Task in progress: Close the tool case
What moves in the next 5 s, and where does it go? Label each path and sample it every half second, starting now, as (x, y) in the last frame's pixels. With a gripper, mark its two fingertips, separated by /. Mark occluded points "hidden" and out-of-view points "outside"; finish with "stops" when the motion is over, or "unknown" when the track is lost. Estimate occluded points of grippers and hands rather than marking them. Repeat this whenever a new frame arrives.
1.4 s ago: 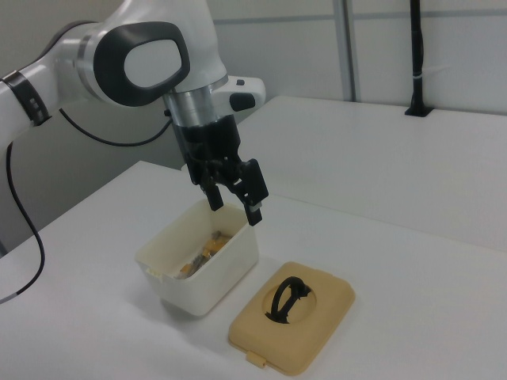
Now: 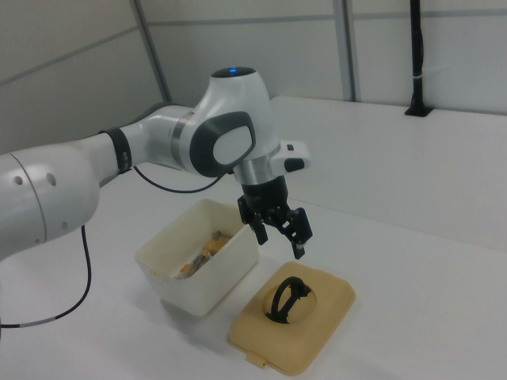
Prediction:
tan lid with black handle: (292, 317) (292, 317) (292, 317) (292, 317) (292, 314) (292, 310) (289, 289) (285, 267) (261, 254) (231, 242) (209, 235)
gripper: (300, 257)/(266, 244) (298, 275)/(265, 265) (298, 294)/(266, 284) (292, 299)/(269, 292) (282, 299)/(277, 297) (286, 293)/(282, 292) (295, 272)/(291, 271) (280, 251)/(276, 250) (254, 232)/(250, 231) (222, 225)/(219, 224) (196, 219)/(193, 217)

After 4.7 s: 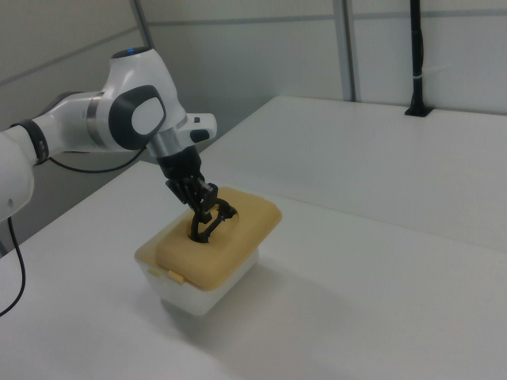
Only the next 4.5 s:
tan lid with black handle: (218, 237) (202, 233) (192, 233) (190, 236) (189, 239) stops
gripper: (210, 222)/(207, 221) (190, 216)/(187, 215) (181, 216)/(179, 215) (187, 219)/(174, 214) (190, 216)/(166, 207) (202, 214)/(177, 205) (211, 219)/(183, 211) (237, 223)/(208, 213) (260, 231)/(229, 220) (264, 235)/(233, 223)

